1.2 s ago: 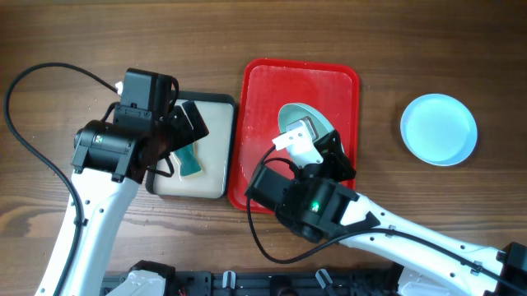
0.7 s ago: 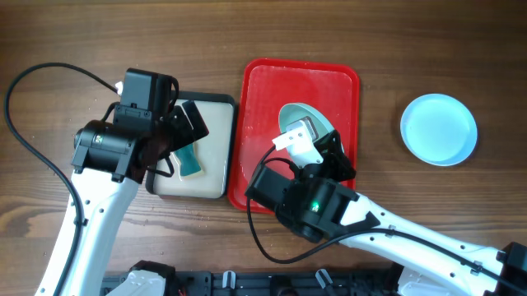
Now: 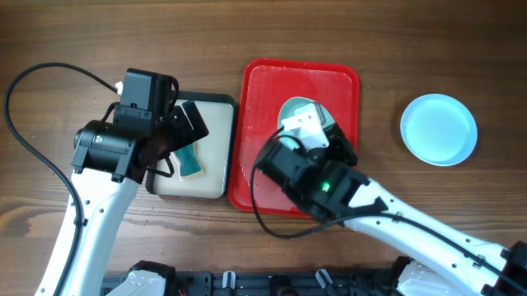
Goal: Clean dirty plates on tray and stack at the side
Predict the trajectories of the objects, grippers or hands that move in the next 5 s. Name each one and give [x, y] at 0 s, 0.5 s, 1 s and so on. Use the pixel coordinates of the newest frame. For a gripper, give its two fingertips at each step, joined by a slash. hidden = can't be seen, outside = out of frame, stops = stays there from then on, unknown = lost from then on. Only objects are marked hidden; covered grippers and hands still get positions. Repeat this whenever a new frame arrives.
light green plate: [307, 128] [358, 129] [408, 129] [439, 129] stops
robot's left gripper: [155, 138]/[198, 119] [156, 138]/[199, 119] [156, 138]/[199, 119] [156, 138]/[199, 119] [156, 138]/[199, 119] [156, 138]/[199, 119] [131, 143]/[174, 121] [130, 151]/[171, 149] [150, 156]/[187, 155] stops
robot's right gripper: [336, 126]/[336, 126] [471, 131]/[471, 132] [438, 122]/[450, 135] [356, 163]/[390, 153] [347, 176]/[389, 146] [340, 173]/[380, 148] stops

